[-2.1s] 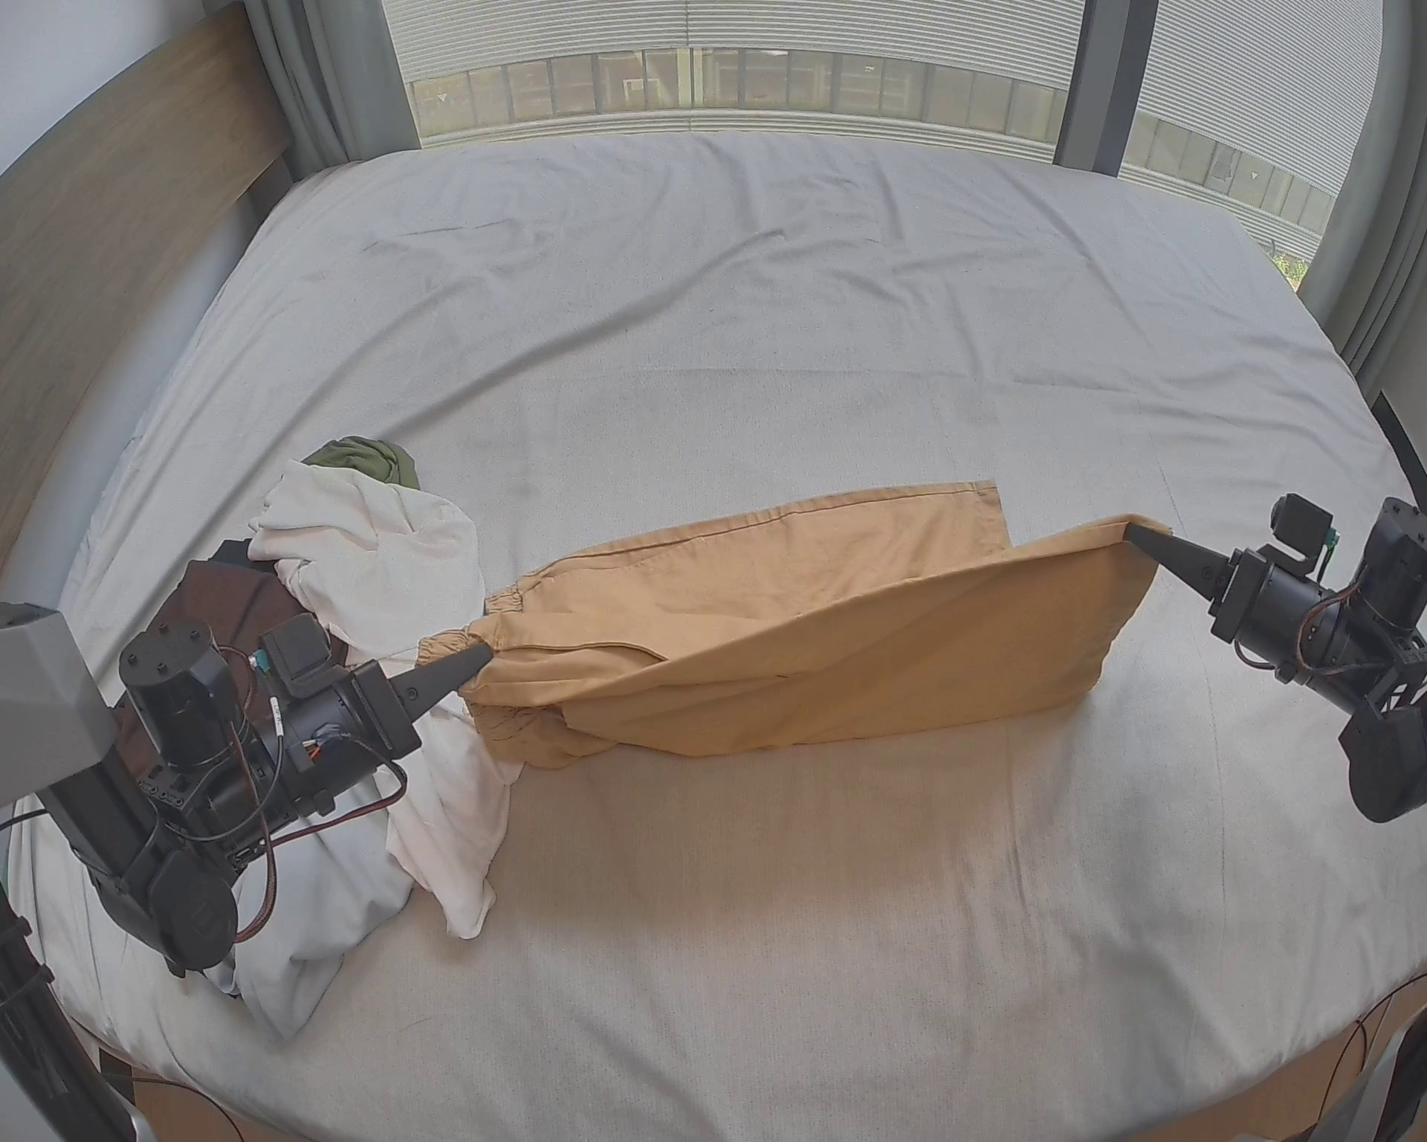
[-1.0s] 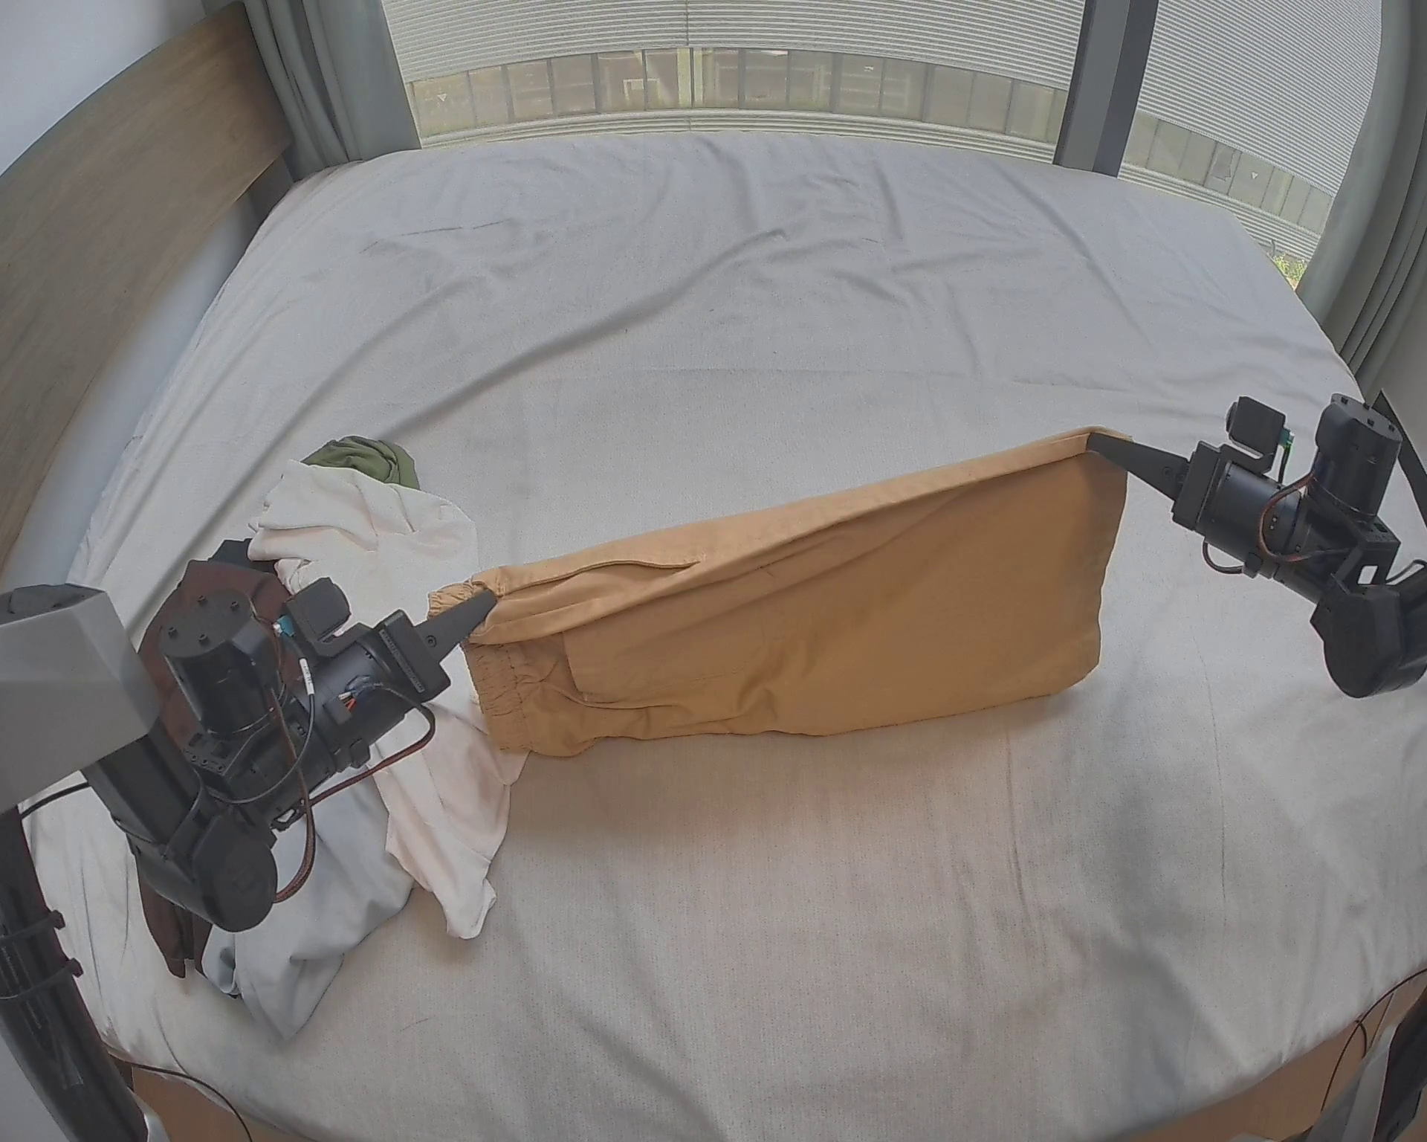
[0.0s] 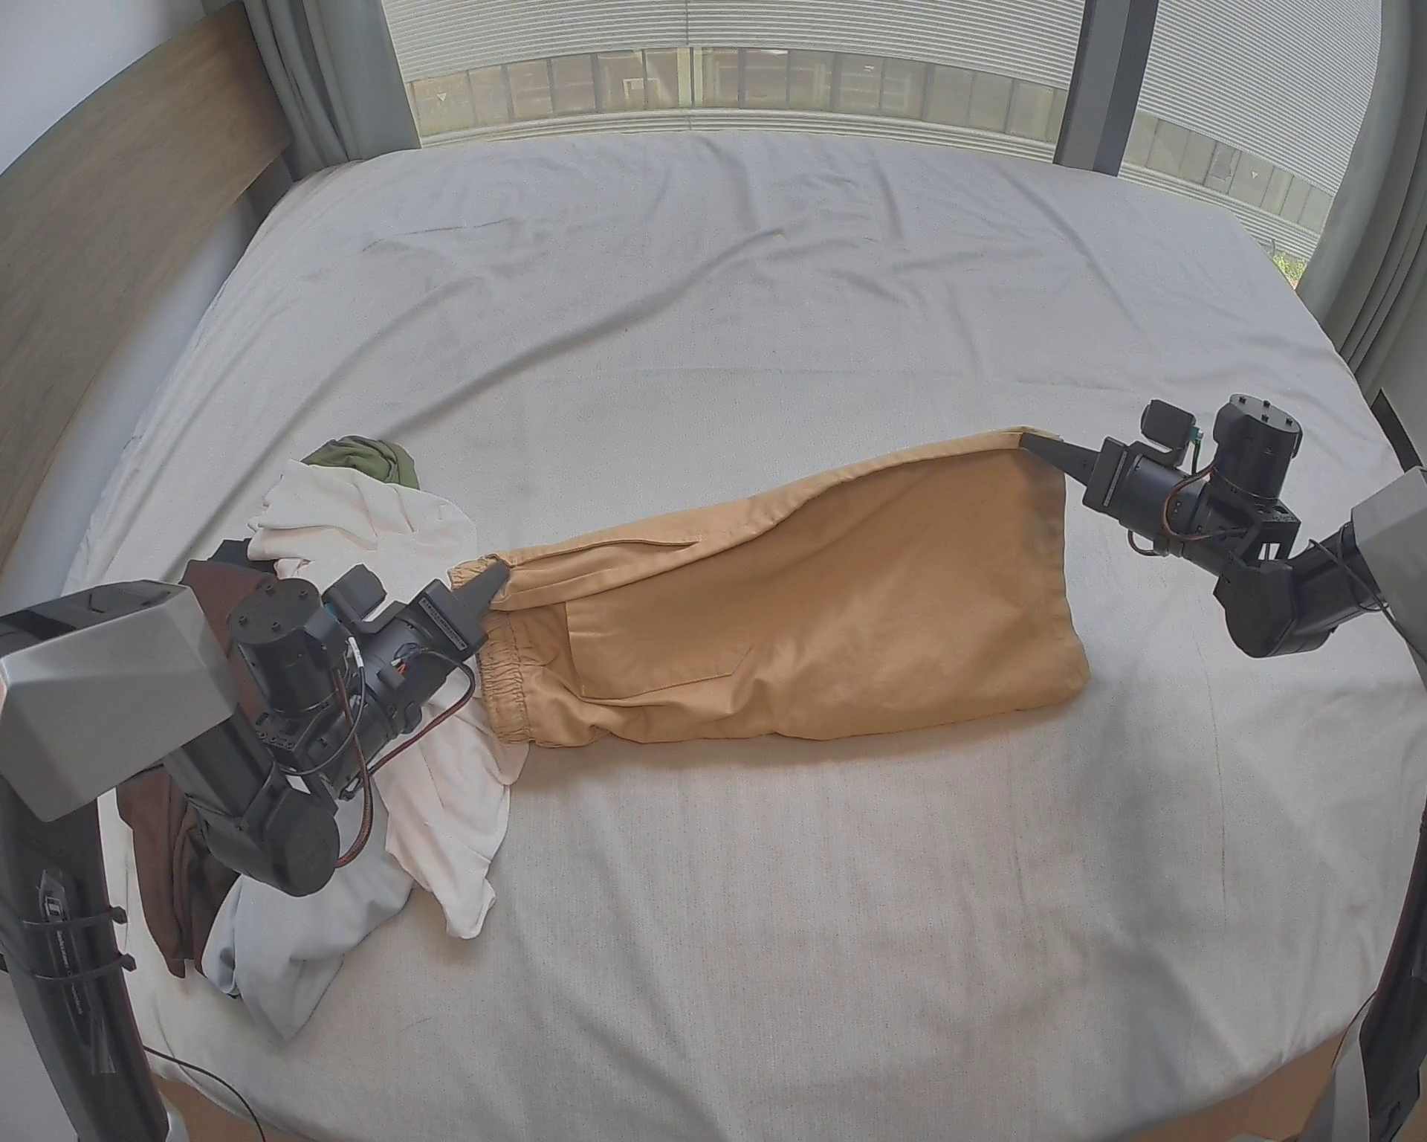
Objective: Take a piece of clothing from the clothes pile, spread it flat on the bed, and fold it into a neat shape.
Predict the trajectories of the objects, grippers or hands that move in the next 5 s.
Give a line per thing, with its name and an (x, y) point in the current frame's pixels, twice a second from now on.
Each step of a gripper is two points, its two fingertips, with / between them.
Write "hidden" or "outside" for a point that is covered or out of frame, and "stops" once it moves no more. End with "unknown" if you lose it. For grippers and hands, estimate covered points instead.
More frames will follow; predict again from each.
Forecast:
robot's left gripper: (497, 572)/(502, 568) (497, 579)/(506, 571) (447, 556)/(503, 502) (488, 586)/(544, 546) (488, 617)/(554, 606) stops
robot's right gripper: (1027, 434)/(1030, 435) (1015, 435)/(1019, 436) (996, 405)/(1043, 428) (1018, 550)/(1065, 578) (1005, 670)/(1055, 688) (975, 709)/(1028, 722) (964, 669)/(1018, 679) (932, 661)/(984, 673) (920, 668)/(972, 679) (918, 668)/(961, 676) (943, 659)/(947, 660)

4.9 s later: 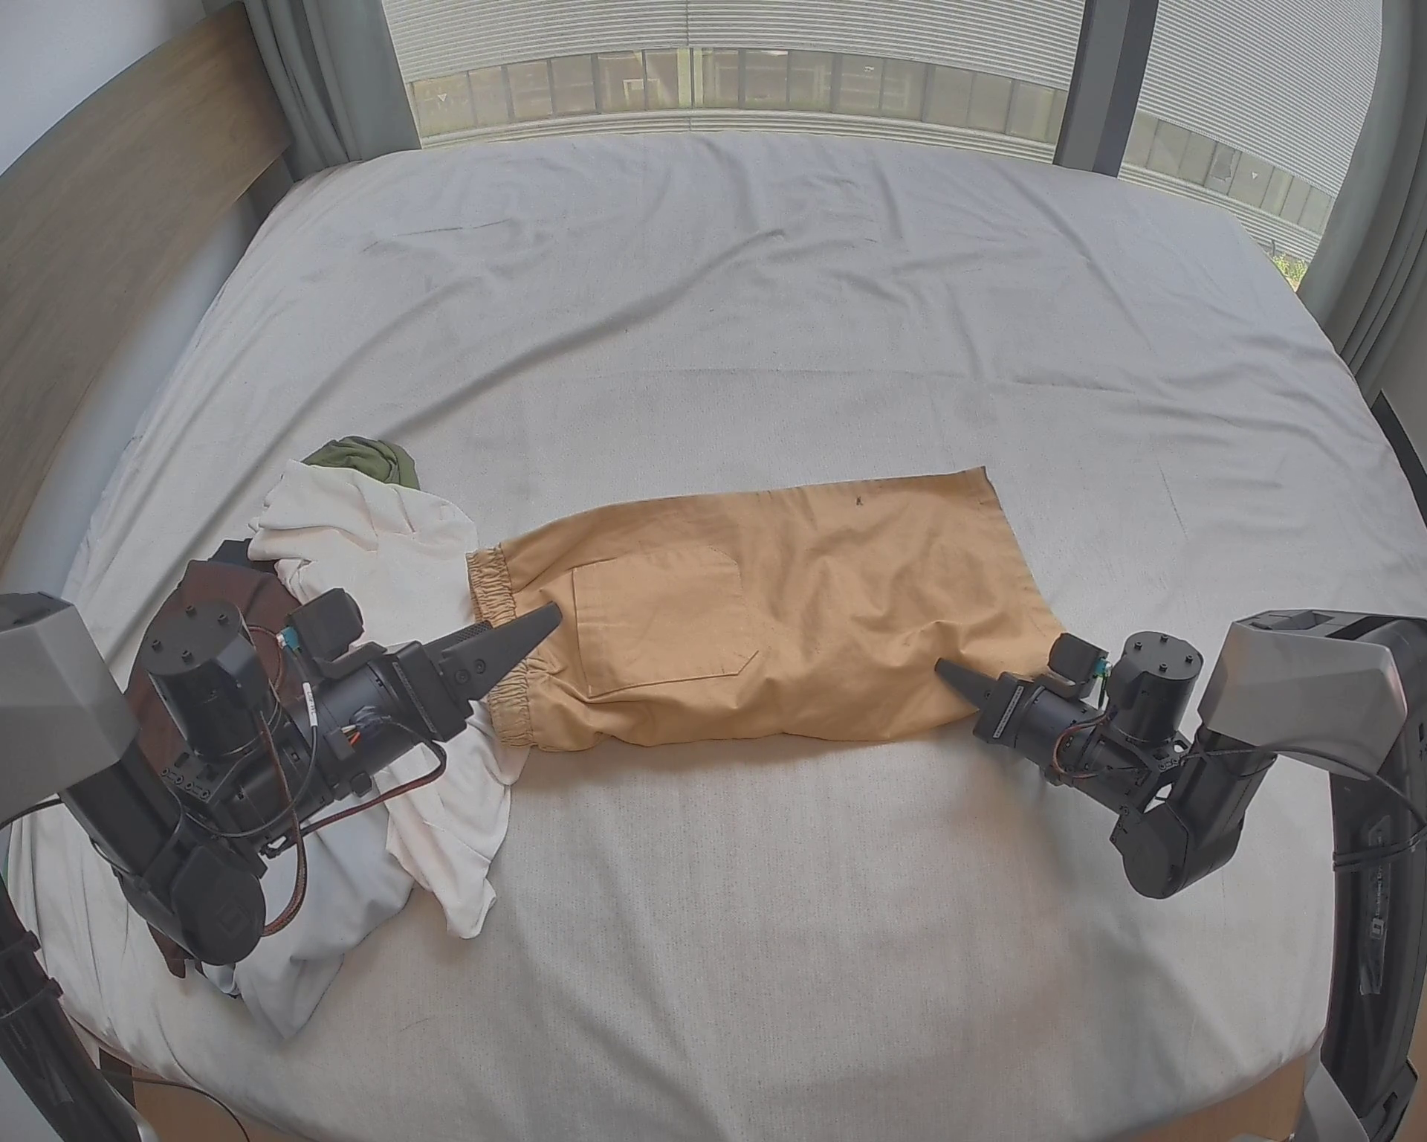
tan shorts: (783, 616) (789, 622) (825, 657) (860, 701) (867, 714) stops
robot's left gripper: (488, 625)/(553, 612) (488, 622)/(552, 609) (487, 623)/(552, 609) (504, 654)/(570, 643) (520, 688)/(588, 679) (523, 708)/(593, 699) (538, 748)/(611, 735) (573, 779)/(638, 750) (596, 756)/(646, 702) stops
robot's right gripper: (944, 658)/(947, 659) (961, 677)/(964, 677) (1003, 722)/(1007, 722) (1048, 771)/(1052, 770) (1016, 832)/(1056, 816) (933, 983)/(983, 924) (902, 975)/(949, 898) (912, 951)/(961, 875) stops

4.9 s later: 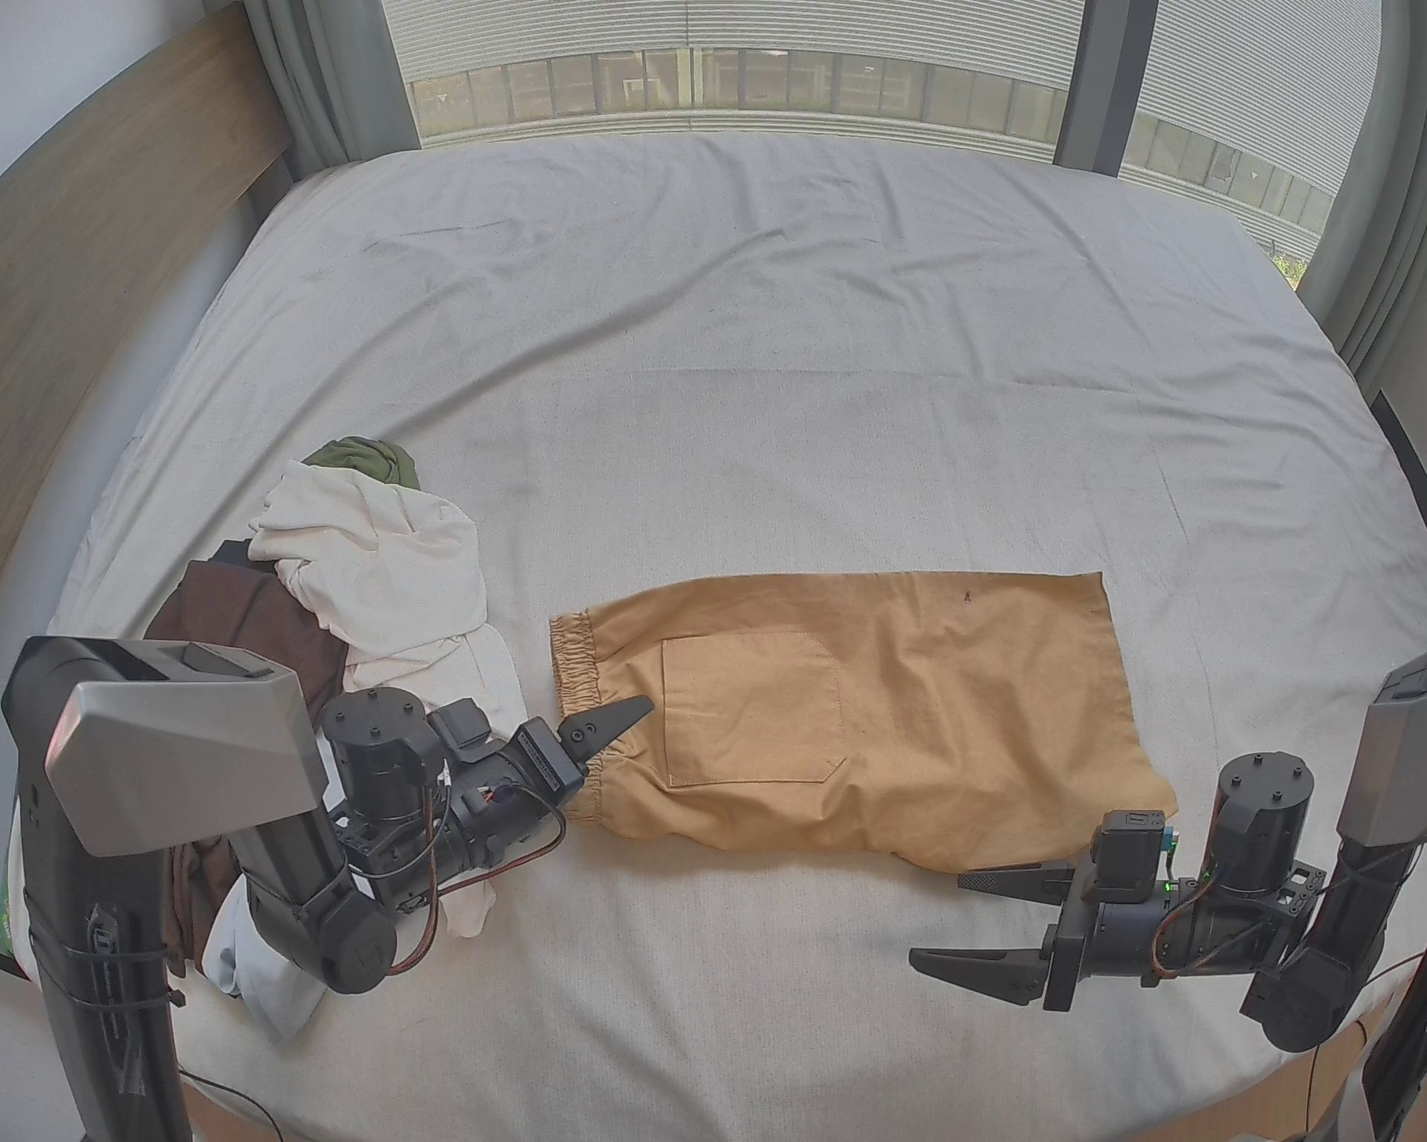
tan shorts: (867, 716) (866, 718) (861, 709) (827, 706) (775, 712) (756, 717) (804, 719) (844, 718) (884, 716) (902, 719) (905, 723)
robot's left gripper: (596, 759)/(647, 704) (615, 753)/(667, 702) (617, 720)/(624, 713) (558, 667)/(567, 660) (503, 670)/(511, 663) (496, 692)/(504, 685) (624, 684)/(634, 680) (728, 665)/(740, 662) (860, 651)/(873, 648) (941, 655)/(955, 652) (950, 665)/(974, 660)
robot's right gripper: (914, 949)/(964, 873) (914, 948)/(964, 872) (916, 946)/(965, 872) (919, 942)/(969, 869) (919, 941)/(969, 867) (926, 926)/(976, 854) (965, 843)/(1013, 773) (991, 793)/(1039, 732) (1041, 713)/(1085, 668) (1053, 693)/(1097, 651) (1060, 680)/(1103, 644)

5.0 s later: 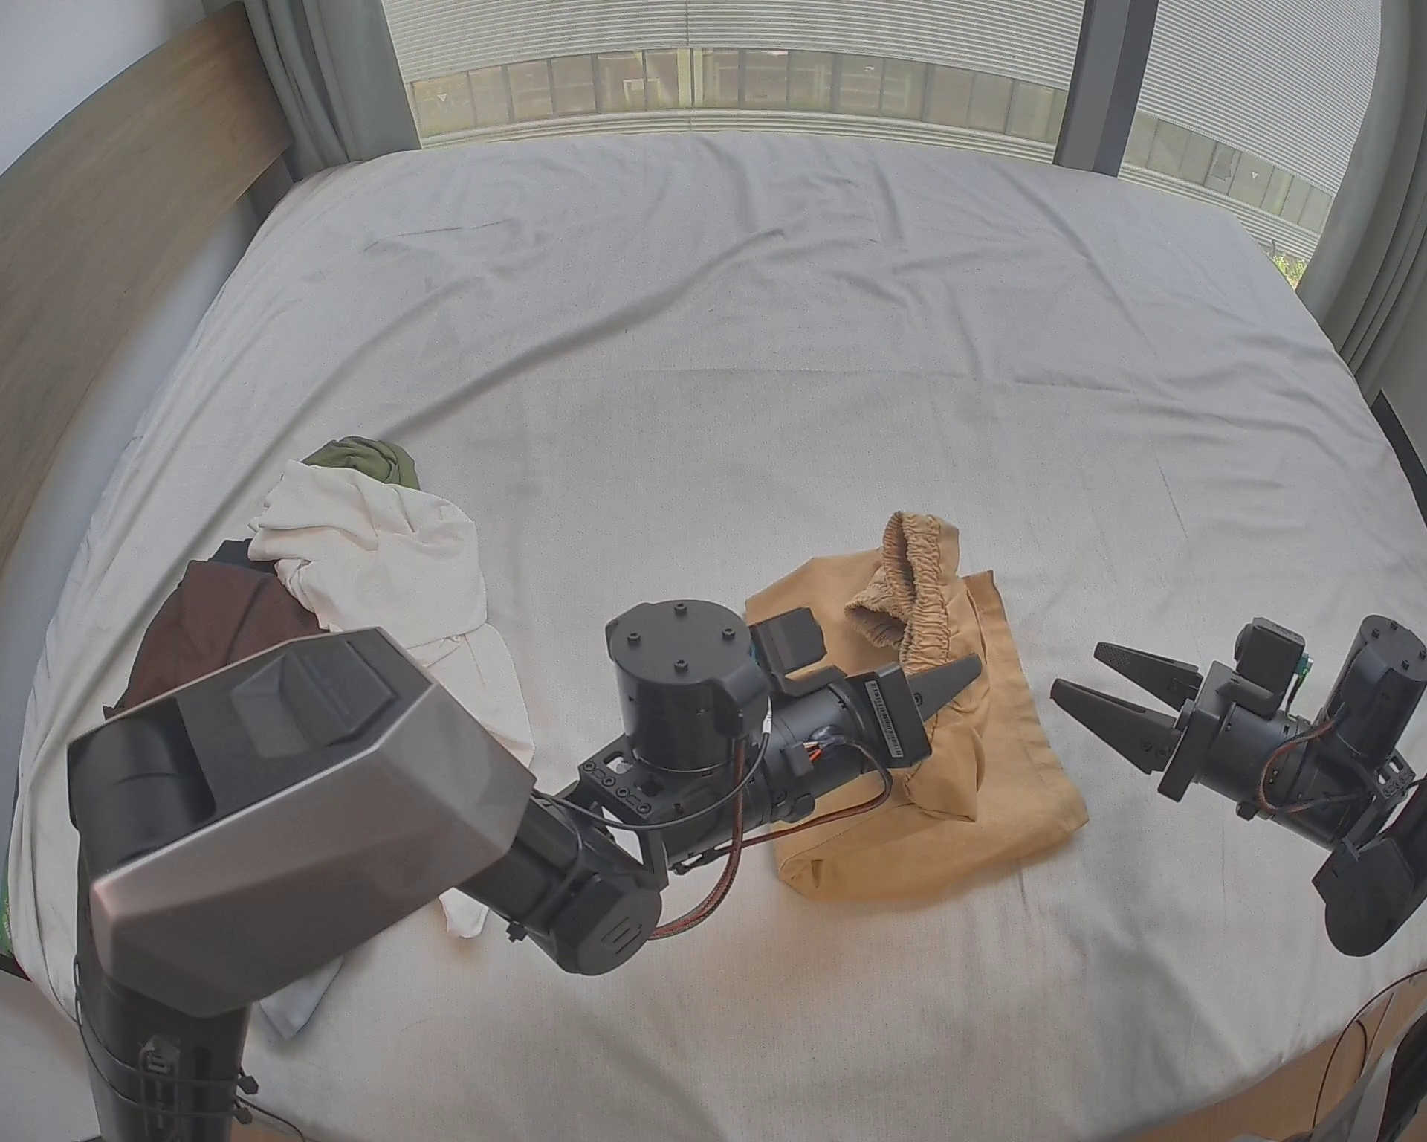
tan shorts: (905, 723) (914, 738) (914, 738) (914, 738) (912, 737) (910, 736) (908, 734) (899, 729) (874, 731) (853, 689) (842, 614)
robot's left gripper: (950, 665)/(974, 660) (861, 699)/(959, 682) (716, 669)/(808, 644) (592, 674)/(675, 663) (584, 681)/(665, 675) (586, 696)/(666, 691) (582, 709)/(662, 705) (577, 725)/(660, 730) (566, 720)/(648, 724) (531, 708)/(617, 723) (527, 715)/(612, 730)
robot's right gripper: (1060, 680)/(1103, 644) (1061, 686)/(1104, 649) (1046, 741)/(1092, 706) (1068, 797)/(1118, 779) (1037, 830)/(1095, 815) (998, 827)/(1055, 821) (953, 780)/(1011, 779) (921, 731)/(980, 740) (936, 739)/(946, 740) (887, 623)/(896, 623) (884, 554)/(894, 556)

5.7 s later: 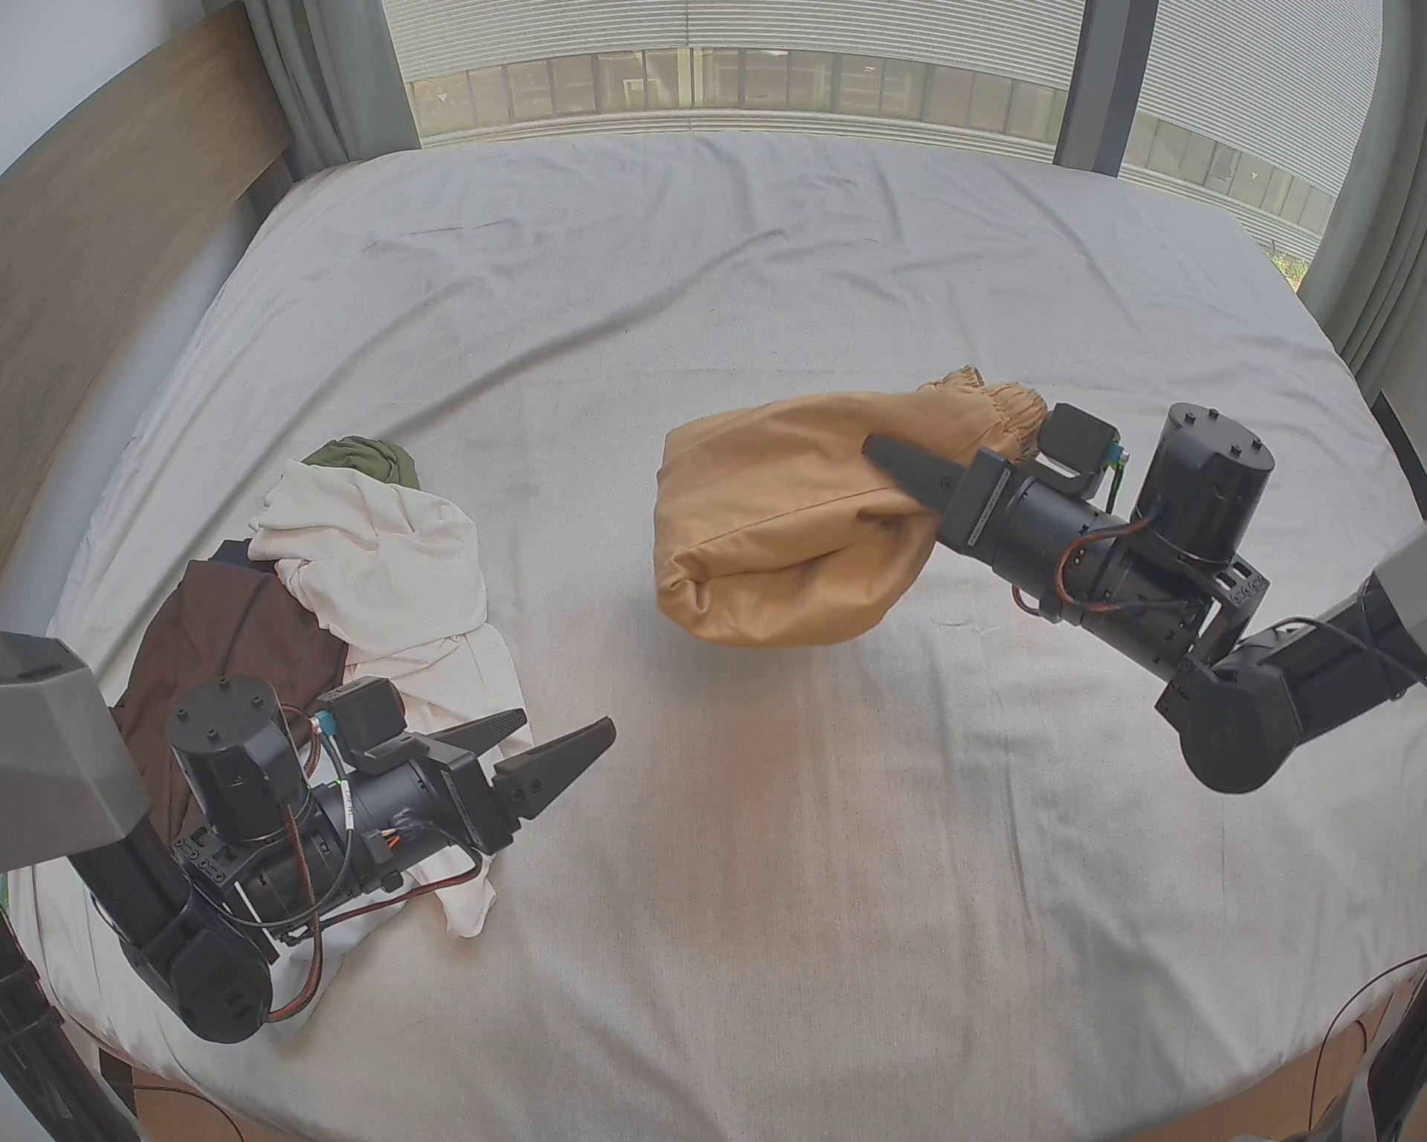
tan shorts: (825, 509) (827, 460) (825, 428) (825, 422) (827, 469) (834, 501) stops
robot's left gripper: (522, 713)/(607, 728) (519, 714)/(604, 727) (522, 722)/(606, 736) (522, 727)/(607, 741) (519, 732)/(603, 746) (517, 731)/(601, 745) (515, 726)/(599, 740) (488, 672)/(561, 692) (250, 646)/(279, 682) (154, 853)/(198, 936) (84, 949)/(179, 1016)
robot's right gripper: (873, 435)/(883, 440) (876, 393)/(886, 399) (869, 365)/(879, 371) (863, 341)/(873, 346) (858, 462)/(868, 465) (860, 540)/(872, 542) (854, 629)/(927, 628) (939, 640)/(1017, 620) (1265, 642)/(1297, 603) (1343, 900)/(1397, 830) (1351, 944)/(1422, 898)

